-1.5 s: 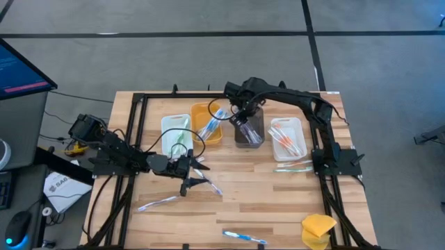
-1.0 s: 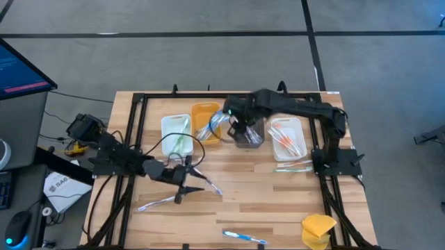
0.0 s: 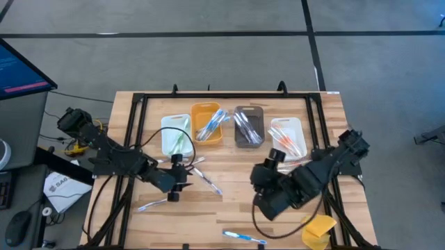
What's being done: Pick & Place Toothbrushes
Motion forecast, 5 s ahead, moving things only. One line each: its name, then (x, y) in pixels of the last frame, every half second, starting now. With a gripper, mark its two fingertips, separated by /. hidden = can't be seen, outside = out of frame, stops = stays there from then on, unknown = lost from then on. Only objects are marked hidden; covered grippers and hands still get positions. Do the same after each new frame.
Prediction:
wrapped orange toothbrush: (187, 165) (187, 165) (187, 165) (187, 165) (186, 165) (188, 170) (192, 174) (199, 180) (208, 187) (210, 190) (211, 190)
robot's left gripper: (192, 175)/(192, 183) (178, 169)/(178, 177) (174, 164)/(175, 171) (171, 165)/(172, 171) (171, 169)/(172, 173) (171, 172)/(171, 173) (176, 178)/(176, 179) (182, 180)/(182, 180) (200, 189)/(200, 190) (204, 188)/(203, 189) (204, 188)/(204, 188)
robot's right gripper: (251, 175)/(255, 164) (255, 176)/(259, 166) (254, 167)/(259, 158) (255, 164)/(259, 156) (255, 164)/(259, 155) (255, 164)/(259, 155) (255, 164)/(259, 156) (255, 165)/(259, 156) (250, 174)/(253, 166) (236, 178)/(239, 169) (224, 189)/(224, 178)

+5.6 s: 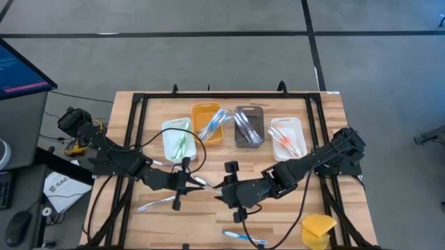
wrapped orange toothbrush: (211, 190) (213, 190) hidden hidden hidden (282, 138) (283, 139) stops
robot's left gripper: (205, 187)/(205, 188) (205, 186)/(204, 189) (205, 181)/(203, 191) (205, 179)/(203, 190) stops
robot's right gripper: (215, 197)/(214, 188) (215, 192)/(215, 192) (240, 181)/(240, 180) (263, 161)/(263, 160) (271, 134)/(272, 133) (281, 127)/(282, 127) (282, 134)/(283, 133) (281, 136)/(283, 134) (280, 131)/(282, 128) (265, 143)/(266, 139) (257, 170)/(257, 166)

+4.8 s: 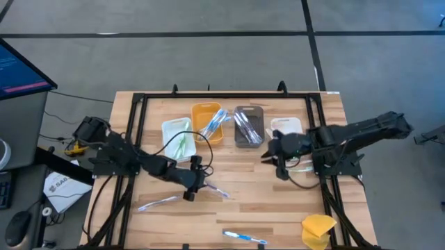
wrapped purple toothbrush: (212, 187) (213, 188) (214, 185) (214, 184) (213, 187) (217, 186) (220, 182) (222, 179) (226, 177) (231, 172) (236, 161)
robot's left gripper: (208, 175)/(206, 185) (207, 180)/(205, 189) (207, 184)/(206, 184) (209, 181)/(208, 182) (208, 186)/(207, 187) (214, 187)/(213, 188) (218, 179)/(218, 180) (220, 179)/(220, 180) (220, 179)/(220, 181) (220, 182)/(219, 188) (214, 181)/(213, 189)
robot's right gripper: (262, 161)/(262, 157) (249, 185)/(248, 181) (239, 195)/(237, 191) (238, 197)/(236, 192) (237, 201)/(235, 195) (232, 196)/(228, 182) (229, 190)/(226, 177) (227, 184)/(225, 174) (227, 183)/(227, 181) (227, 181)/(227, 181) (241, 145)/(241, 144)

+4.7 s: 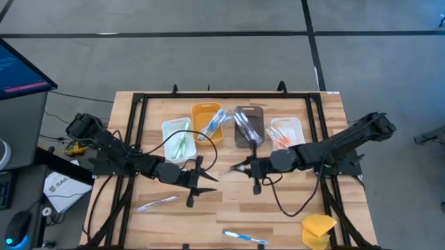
wrapped purple toothbrush: (234, 170) (238, 155) (243, 139) (246, 127) stops
robot's left gripper: (219, 182)/(217, 189) (212, 181)/(211, 188) (209, 184)/(208, 191) (208, 186)/(206, 193) (207, 187)/(206, 194) (206, 187)/(204, 193) (189, 192)/(186, 200) (190, 199)/(188, 204) (192, 195)/(191, 200) (179, 196)/(178, 203) (172, 189)/(171, 197)
robot's right gripper: (231, 171)/(231, 170) (245, 131)/(245, 130) (246, 115)/(247, 115) (247, 120)/(247, 120) (245, 123)/(247, 120) (246, 123)/(250, 117) (236, 149)/(240, 141) (242, 174)/(245, 165) stops

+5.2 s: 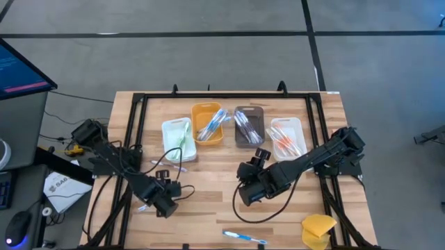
wrapped purple toothbrush: (158, 203) (157, 201) (156, 200) (154, 196) (166, 190) (181, 189) (189, 189) (191, 188) (193, 187) (195, 186) (200, 186)
robot's left gripper: (170, 189)/(170, 198) (169, 190)/(170, 200) (170, 191)/(170, 198) (171, 193)/(171, 194) (178, 189)/(178, 190) (198, 191)/(197, 192) (204, 189)/(204, 190) (203, 189)/(203, 190) (206, 186)/(206, 187) (209, 186)/(209, 187) (210, 183)/(208, 190)
robot's right gripper: (244, 171)/(247, 163) (243, 171)/(246, 163) (242, 172)/(245, 164) (242, 172)/(245, 164) (241, 172)/(243, 163) (231, 179)/(233, 170) (218, 191)/(217, 181) (206, 185)/(206, 175) (202, 190)/(200, 179) (202, 186)/(202, 183) (205, 186)/(205, 185)

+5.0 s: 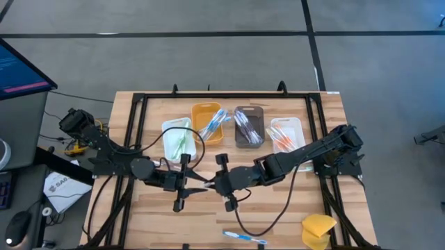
wrapped purple toothbrush: (200, 186) (229, 175) (243, 143) (245, 135) (245, 128) stops
robot's left gripper: (210, 183)/(208, 190) (211, 176)/(210, 188) (207, 174)/(206, 184) (206, 174)/(205, 184) (204, 174)/(203, 183) (203, 174)/(203, 183) (203, 174)/(203, 183) (187, 173)/(187, 181) (163, 165)/(164, 173) (155, 159)/(156, 166) (158, 158)/(160, 164)
robot's right gripper: (205, 186)/(205, 185) (227, 174)/(227, 173) (244, 138)/(244, 137) (244, 121)/(244, 120) (244, 122)/(245, 121) (244, 129)/(245, 128) (244, 127)/(247, 124) (248, 140)/(251, 135) (242, 181)/(242, 174) (243, 205)/(241, 198) (241, 203)/(239, 195)

